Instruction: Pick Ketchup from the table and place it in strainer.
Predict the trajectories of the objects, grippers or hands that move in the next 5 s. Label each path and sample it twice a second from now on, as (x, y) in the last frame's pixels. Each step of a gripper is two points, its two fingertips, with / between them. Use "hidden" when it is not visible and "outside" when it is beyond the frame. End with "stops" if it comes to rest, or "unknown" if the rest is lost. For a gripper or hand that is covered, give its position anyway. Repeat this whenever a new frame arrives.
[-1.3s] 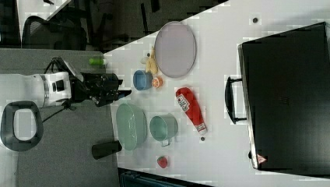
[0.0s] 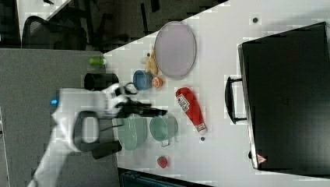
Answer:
red ketchup bottle: (191, 109) (191, 109) (191, 109) (187, 106) (181, 101) (146, 100) (129, 106) (129, 116) (130, 126) (131, 129) (131, 128)
black robot gripper: (167, 112)/(152, 105) (178, 110)/(165, 104) (190, 107)/(179, 103) (194, 104)/(184, 101) (192, 100)/(182, 99) (158, 100)/(148, 99) (139, 106)/(129, 105) (135, 118)/(127, 116) (132, 129)/(126, 127) (128, 130)/(119, 126) (106, 124)/(95, 114)

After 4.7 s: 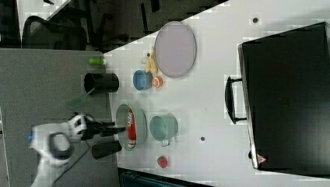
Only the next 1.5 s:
black robot gripper: (126, 129)/(115, 123) (103, 122)/(92, 109) (126, 124)/(115, 101) (139, 126)/(127, 97)

